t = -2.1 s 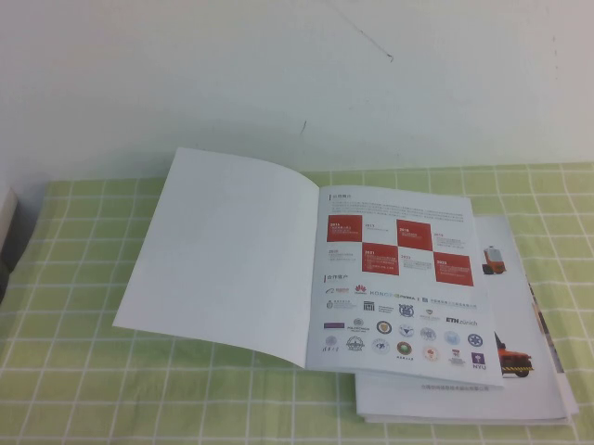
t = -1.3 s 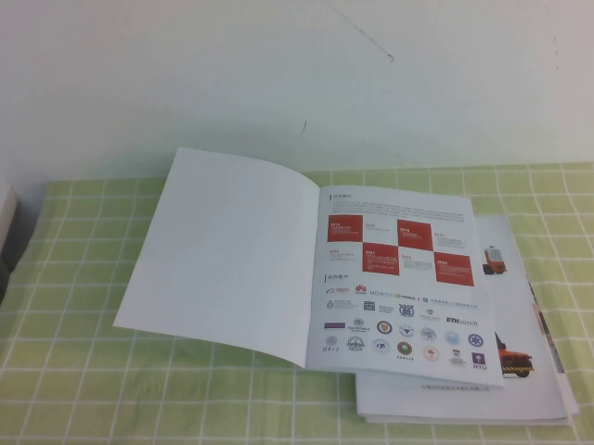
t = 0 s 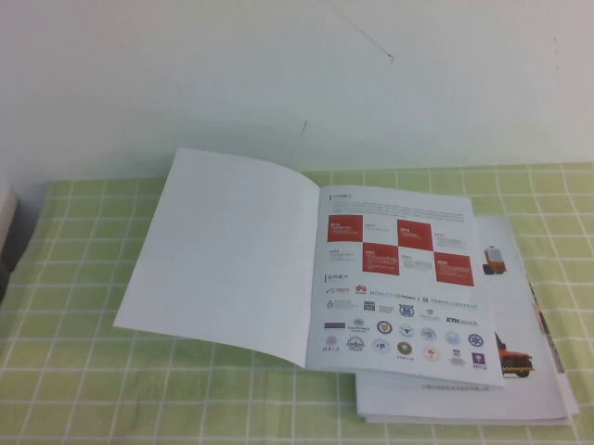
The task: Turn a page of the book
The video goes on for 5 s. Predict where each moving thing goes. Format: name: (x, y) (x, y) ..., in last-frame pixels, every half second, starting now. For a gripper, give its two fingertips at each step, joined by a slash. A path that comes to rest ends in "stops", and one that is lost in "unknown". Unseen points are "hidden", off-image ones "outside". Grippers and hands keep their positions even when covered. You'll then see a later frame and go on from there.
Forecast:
robot's left gripper: outside (14, 416)/(14, 416) (18, 398)/(18, 398) (84, 237)/(84, 237) (247, 219)/(247, 219) (289, 272)/(289, 272) (272, 275)/(272, 275) (276, 297)/(276, 297) (279, 306)/(279, 306) stops
robot's right gripper: outside outside outside outside outside (586, 298)/(586, 298) (533, 290)/(534, 289) (475, 316)/(505, 309) (463, 325)/(492, 320) (459, 329)/(485, 326) (471, 335)/(498, 331)

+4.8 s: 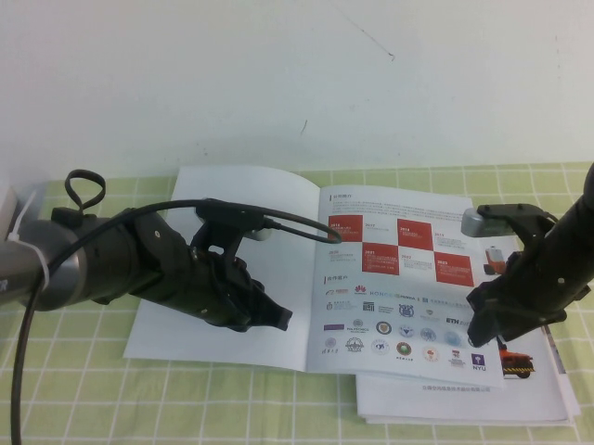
open white booklet: (311, 276) (310, 276) (308, 275) (287, 266) (287, 268) (287, 270) (287, 271) (288, 273) (287, 273) (286, 270) (288, 265)
robot's left gripper: (280, 306)/(281, 306) (281, 306)/(281, 306) (281, 306)/(281, 306) (281, 308)/(281, 308) (283, 321)/(283, 321) (317, 297)/(317, 297) (319, 308)/(319, 308) (309, 318)/(309, 318) stops
robot's right gripper: (472, 337)/(499, 333) (459, 327)/(485, 325) (457, 330)/(480, 328) (431, 324)/(442, 325) (452, 292)/(462, 291) (455, 297)/(482, 293) (453, 299)/(480, 295) (438, 318)/(464, 317) (438, 321)/(461, 321) (410, 303)/(429, 306) (369, 270)/(383, 276)

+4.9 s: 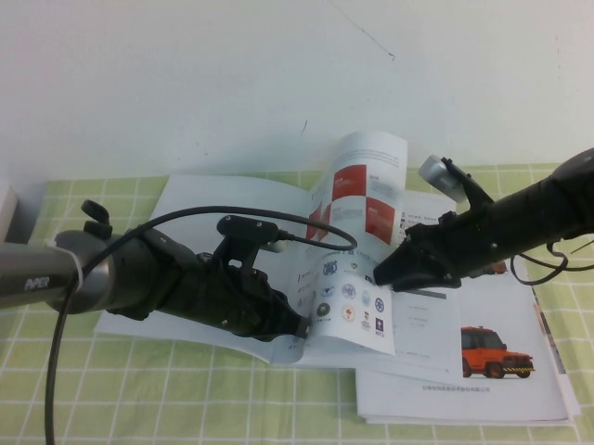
robot's left gripper: (310, 319)/(310, 319) (310, 319)/(310, 319) (310, 320)/(310, 320) (309, 317)/(309, 317) (300, 284)/(300, 284) (313, 277)/(313, 277) (431, 380)/(431, 380) (436, 372)/(436, 372) (436, 358)/(436, 358) (397, 314)/(397, 314) (395, 322)/(395, 323)
robot's right gripper: (377, 279)/(392, 285) (353, 254)/(367, 262) (345, 242)/(359, 250) (342, 234)/(345, 238) (342, 221)/(342, 222) (341, 210)/(341, 210) (323, 213)/(323, 214) (319, 196)/(319, 196) (319, 199)/(319, 199) stops

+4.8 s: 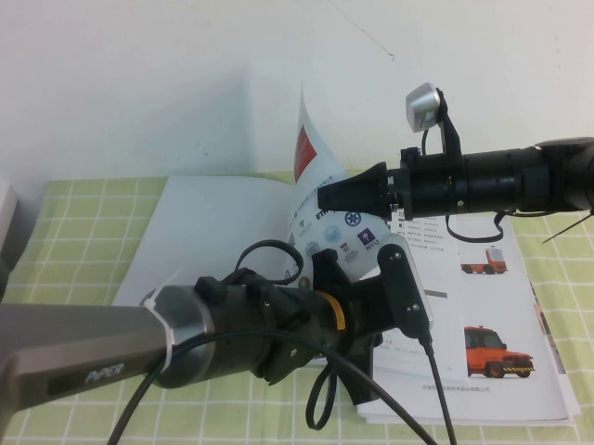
open white booklet: (290, 266) (290, 265) (287, 262) (285, 261) (285, 262) (291, 270) (318, 288) (356, 303) (370, 303) (365, 295) (367, 300)
robot's left gripper: (395, 321)/(395, 321) (389, 318)/(389, 318) (358, 308)/(358, 308) (284, 282)/(284, 283) (240, 277)/(240, 277) (188, 295)/(188, 295) (200, 320)/(200, 320) (211, 316)/(211, 316) (215, 305)/(215, 305) (183, 193)/(184, 193) (59, 116)/(59, 116)
robot's right gripper: (319, 199)/(319, 199) (316, 199)/(322, 203) (334, 190)/(340, 195) (346, 220)/(350, 221) (411, 315)/(411, 315) (448, 334)/(448, 334) (478, 341)/(478, 341) (552, 351)/(552, 351) (512, 357)/(512, 357) (495, 251)/(495, 251) (374, 264)/(374, 264)

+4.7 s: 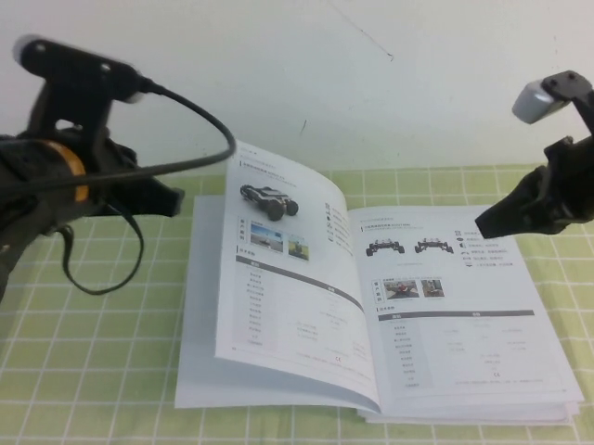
open white booklet: (364, 292) (369, 306) (374, 319) stops
robot's left gripper: (147, 162)/(148, 162) (13, 126)/(13, 126) (33, 157)/(33, 157) (38, 159)/(38, 159) (46, 150)/(46, 150) outside outside outside stops
robot's right gripper: (480, 226)/(480, 226) (329, 303)/(329, 303) (324, 339)/(325, 339) (317, 331)/(317, 331) (321, 256)/(321, 256) (415, 135)/(415, 135) outside outside outside outside outside

